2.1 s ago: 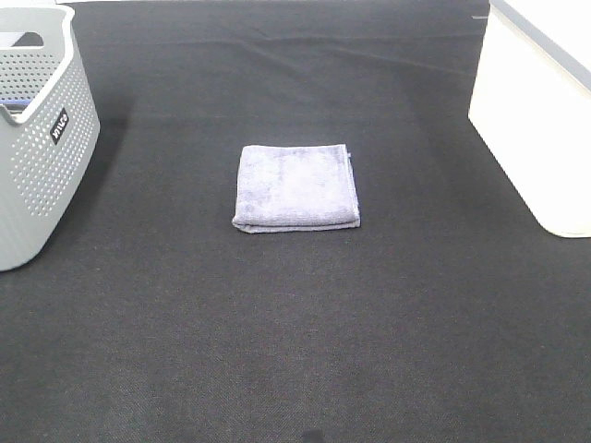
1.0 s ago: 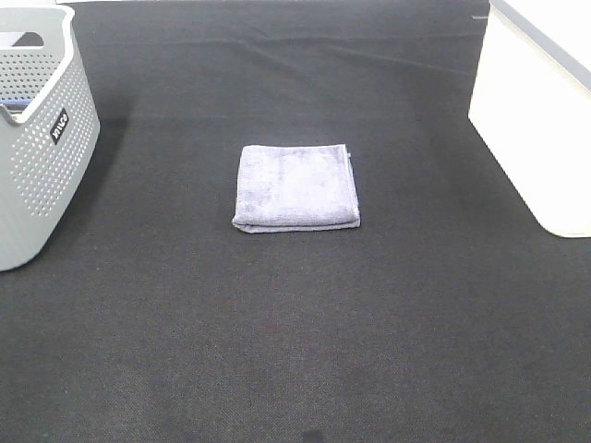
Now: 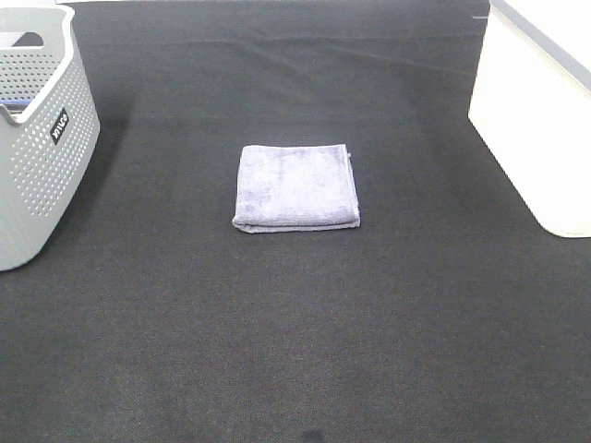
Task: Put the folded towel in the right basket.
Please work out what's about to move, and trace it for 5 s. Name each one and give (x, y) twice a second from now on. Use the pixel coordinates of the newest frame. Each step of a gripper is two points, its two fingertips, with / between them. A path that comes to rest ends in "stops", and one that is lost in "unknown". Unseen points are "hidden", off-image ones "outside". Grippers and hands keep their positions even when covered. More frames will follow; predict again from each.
black robot gripper: outside outside outside outside outside outside outside (387, 40)/(444, 49) (363, 90)/(415, 101) (339, 148)/(386, 159) (328, 171)/(371, 182)

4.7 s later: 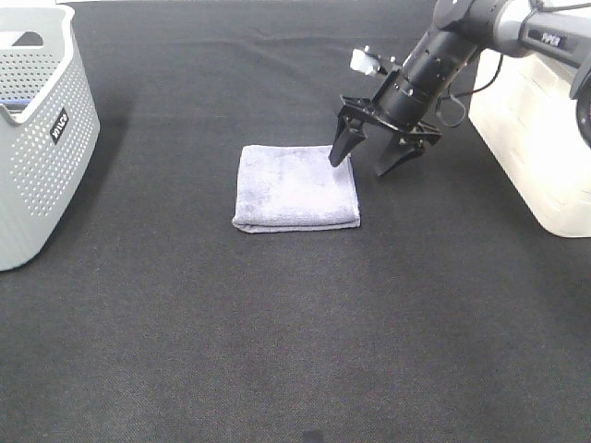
folded lavender towel: (296, 188) (296, 188) (296, 187) (299, 177) (345, 113) (425, 14) (584, 4) hidden hidden hidden hidden
black robot gripper: (334, 166)/(379, 176) (322, 176)/(364, 187) (327, 184)/(338, 184) (328, 162)/(333, 160) (344, 84)/(349, 83) outside outside outside outside outside outside

